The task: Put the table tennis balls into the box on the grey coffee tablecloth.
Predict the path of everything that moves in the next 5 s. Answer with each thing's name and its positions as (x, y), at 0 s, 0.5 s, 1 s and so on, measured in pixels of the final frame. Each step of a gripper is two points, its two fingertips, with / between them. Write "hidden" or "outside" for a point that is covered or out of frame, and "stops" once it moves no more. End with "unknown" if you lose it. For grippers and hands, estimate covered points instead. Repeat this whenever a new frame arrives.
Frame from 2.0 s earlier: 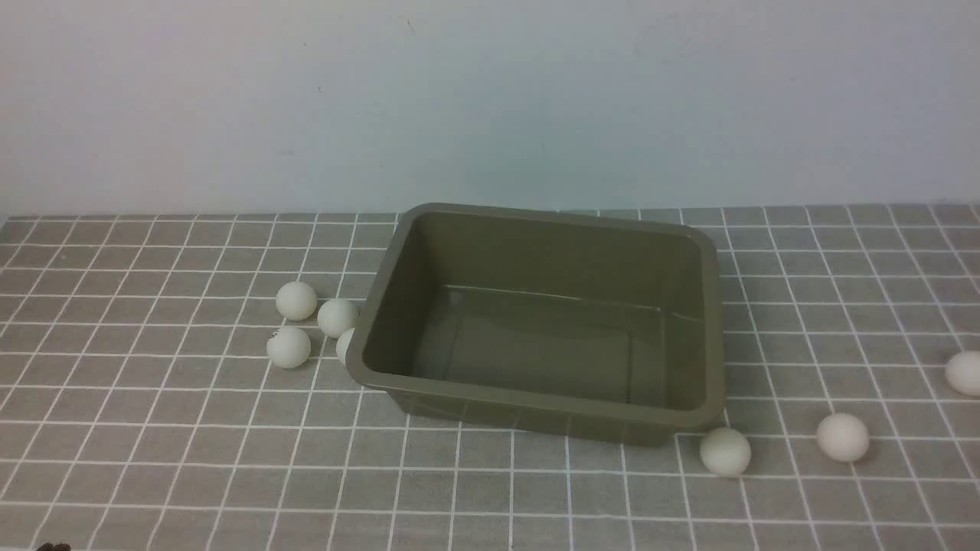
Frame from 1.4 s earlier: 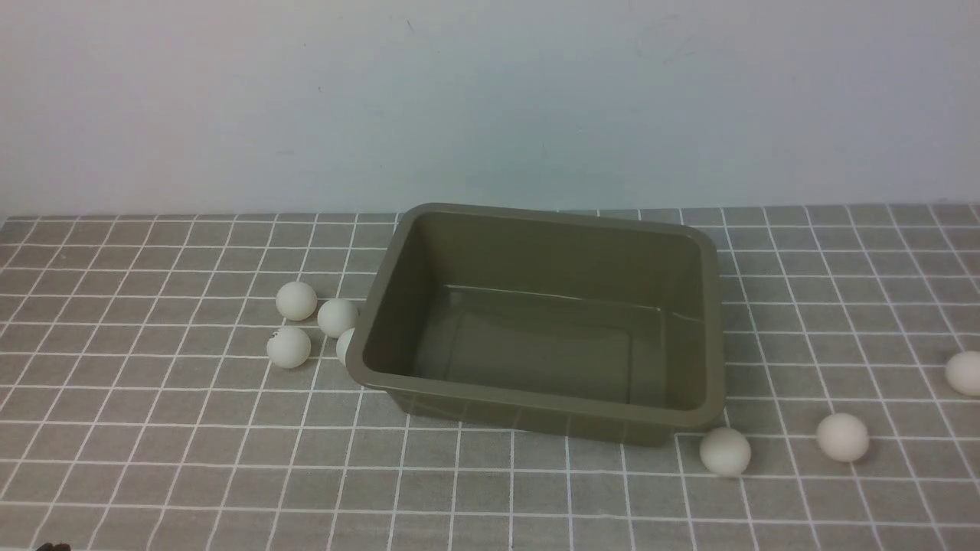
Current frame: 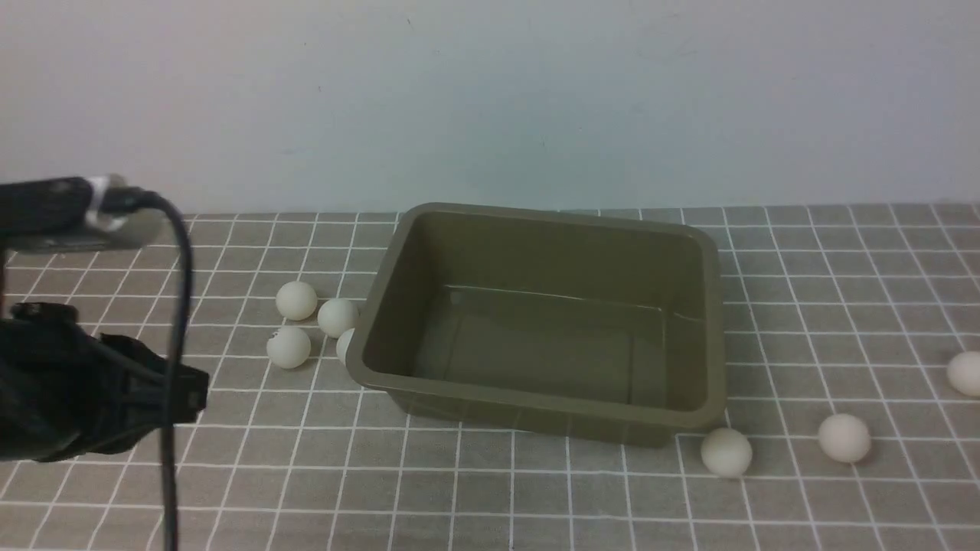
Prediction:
white table tennis ball: (969, 373) (969, 373) (969, 373) (969, 373) (969, 373) (844, 282) (712, 317) (580, 352) (551, 352) (525, 353) (516, 359)
white table tennis ball: (842, 436) (842, 436) (842, 436) (842, 436) (842, 436) (842, 436) (842, 436) (842, 436) (846, 418) (820, 398) (668, 375)
robot's left gripper: (196, 391)/(196, 391) (224, 425)/(224, 425) (218, 457)/(218, 457) (218, 464)/(218, 464) (218, 467)/(218, 467) (219, 452)/(219, 452) (223, 443)/(223, 443) (219, 443)/(219, 443) (218, 443)/(218, 443) (218, 444)/(218, 444) (234, 430)/(234, 430)
robot's right gripper: outside outside outside (962, 305)/outside (952, 376)/outside (818, 283)/(859, 293) (621, 299)/(674, 298) (881, 358)/(888, 357) (811, 427)/(882, 426) (800, 356)/(845, 358) (603, 315)/(652, 309)

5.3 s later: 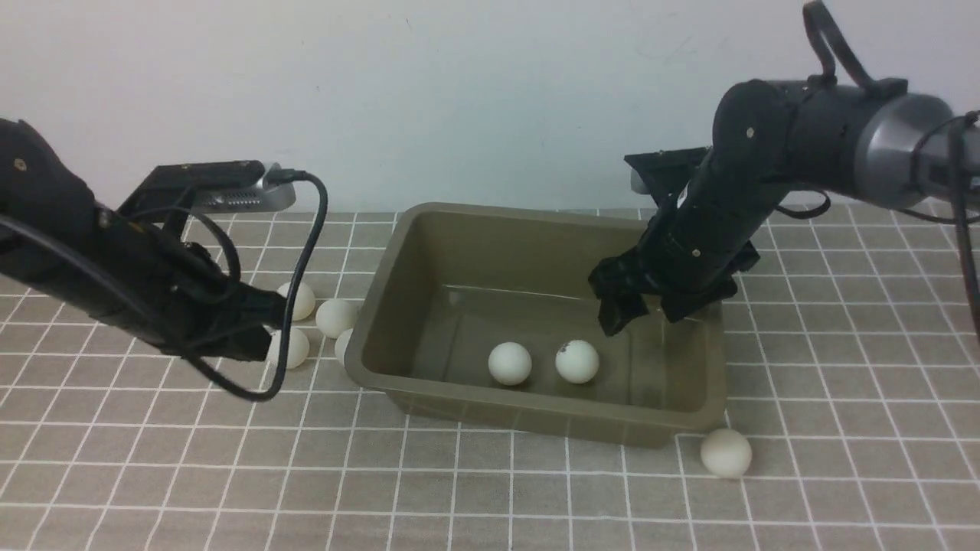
white table tennis ball: (510, 363) (518, 372) (529, 367) (546, 366) (561, 368) stops
white table tennis ball: (577, 361) (553, 349) (551, 339) (568, 335) (591, 340) (608, 341) (613, 339) (602, 332) (587, 324) (565, 314) (554, 326)
white table tennis ball: (726, 451) (727, 458) (727, 458) (727, 458) (727, 458) (727, 458) hidden hidden (628, 341) (611, 321) (599, 302)
white table tennis ball: (288, 347) (288, 347) hidden hidden hidden (473, 334) (469, 328) (466, 334) (463, 345) (466, 341) (469, 333)
white table tennis ball: (296, 300) (296, 300) (296, 300) (296, 300) (296, 300) (296, 300) (296, 300) (296, 300) (296, 300) (281, 253) (386, 257)
olive green plastic box: (542, 323) (574, 323) stops
robot's left gripper: (260, 348)/(262, 349) (256, 345)/(294, 348) (261, 345)/(305, 349) (266, 273)/(302, 278) (425, 274)/(458, 284) (400, 234)/(464, 249) (317, 234)/(322, 235) (286, 246)/(295, 248) (258, 277)/(319, 289) (266, 295)/(300, 302) (416, 222)/(449, 231)
robot's right gripper: (611, 324)/(665, 314) (668, 250)/(713, 241) (693, 72)/(747, 62) (812, 95)/(866, 85) (796, 471)/(845, 465) (723, 484)/(791, 472) (724, 490)/(765, 480) (739, 346)/(786, 339) (668, 284)/(739, 264) (759, 212)/(833, 184) (953, 229)/outside

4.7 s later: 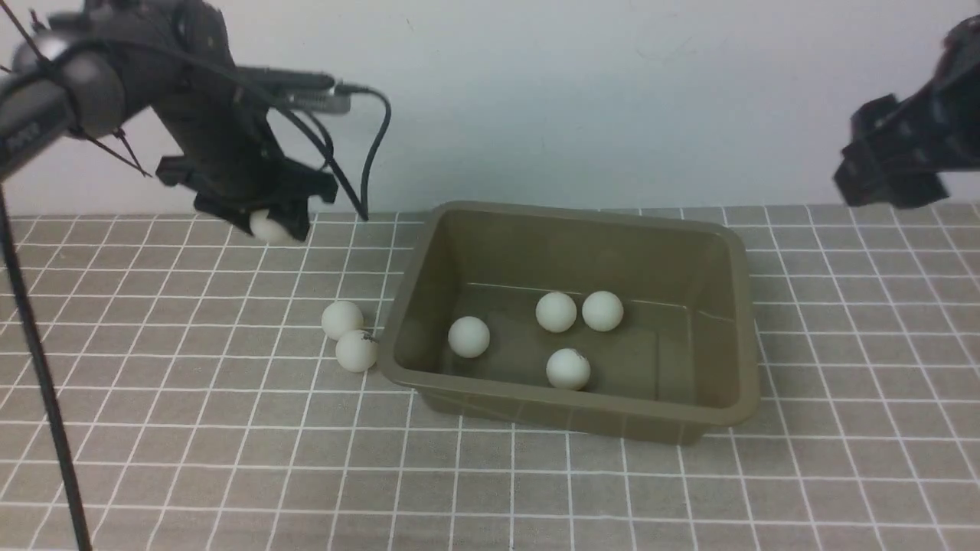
white table tennis ball: (567, 369) (567, 370) (556, 390) (571, 396) (601, 399) (629, 399) (627, 401) (609, 397) (599, 393) (601, 393) (585, 389)
white table tennis ball: (556, 311) (553, 337) (556, 344) (566, 350) (575, 352) (576, 352) (577, 356) (566, 365) (553, 369) (548, 361) (536, 352)
white table tennis ball: (602, 311) (597, 297) (625, 301) (630, 303) (617, 304) (608, 303) (615, 306) (619, 306) (622, 306) (622, 306) (614, 298)
white table tennis ball: (469, 337) (470, 331) (473, 325) (471, 331) (469, 341) (469, 341) (465, 343) (464, 342) (469, 340) (465, 342) (438, 352)
white table tennis ball: (271, 222) (462, 280) (568, 351) (614, 361) (632, 344) (623, 333) (620, 339) (628, 347) (631, 357) (623, 357) (605, 349)
white table tennis ball: (341, 320) (341, 320) (341, 320) (339, 320) (349, 236) (467, 301) (548, 335) (579, 330) (597, 328) (597, 328) (581, 322)
white table tennis ball: (357, 347) (357, 347) (357, 347) (357, 347) (357, 347) (357, 347) (356, 347) (352, 346) (334, 332) (452, 259) (556, 300)
olive green plastic box: (574, 320) (574, 320) (574, 320) (574, 320) (574, 320) (574, 320) (574, 320) (574, 320) (574, 320) (573, 320) (545, 315)
robot's left gripper: (268, 225)/(305, 231) (457, 274)/(494, 288) (299, 252)/(315, 254) (318, 295)/(365, 300) (312, 252)/(346, 258) (459, 259)/(501, 279) (293, 226)/(295, 227) (327, 321)/(374, 329) (322, 335)/(354, 343) (458, 251)/(492, 260) (417, 292)/(446, 304)
robot's right gripper: (858, 185)/(945, 154) (961, 293)/outside outside outside outside outside outside outside outside outside outside

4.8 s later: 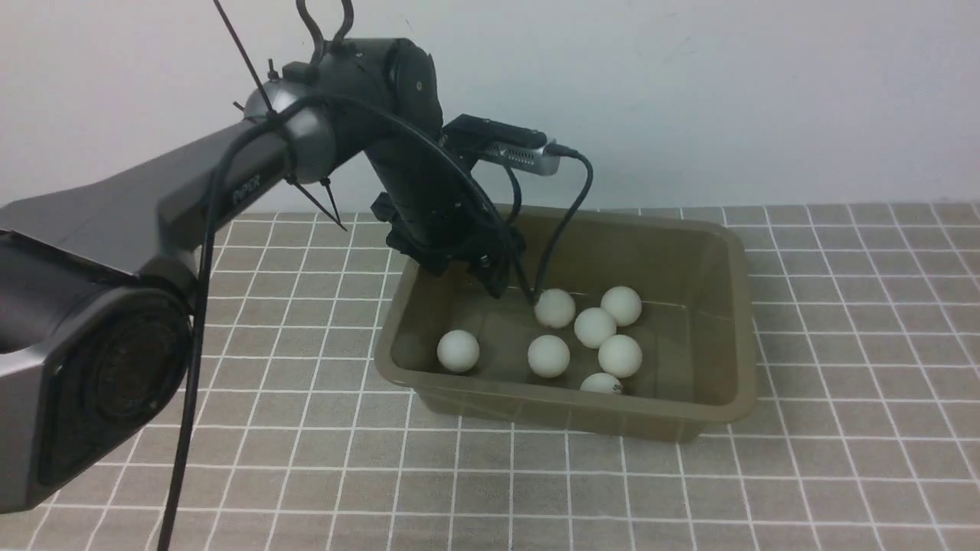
white table tennis ball: (600, 393) (562, 382) (531, 377) (509, 373) (520, 373) (531, 373) (540, 373) (530, 373) stops
white table tennis ball: (548, 357) (518, 345) (488, 344) (462, 345) (455, 349) stops
white table tennis ball: (622, 306) (603, 287) (565, 285) (532, 286) (536, 286) stops
white table tennis ball: (458, 350) (408, 353) (392, 341) (386, 330) (389, 333) stops
white table tennis ball: (620, 355) (583, 341) (547, 336) (516, 334) (509, 338) stops
white table tennis ball: (596, 328) (560, 314) (518, 313) (481, 316) (475, 321) stops
white table tennis ball: (554, 309) (558, 287) (526, 285) (494, 288) (498, 289) stops
olive green plastic box: (571, 320) (505, 307) (487, 304) stops
robot's left gripper: (448, 275)/(499, 293) (382, 275)/(382, 275) (355, 176)/(355, 176) (195, 37)/(195, 37) (56, 330)/(56, 330) (39, 385)/(39, 385) (12, 405)/(12, 405) outside stops

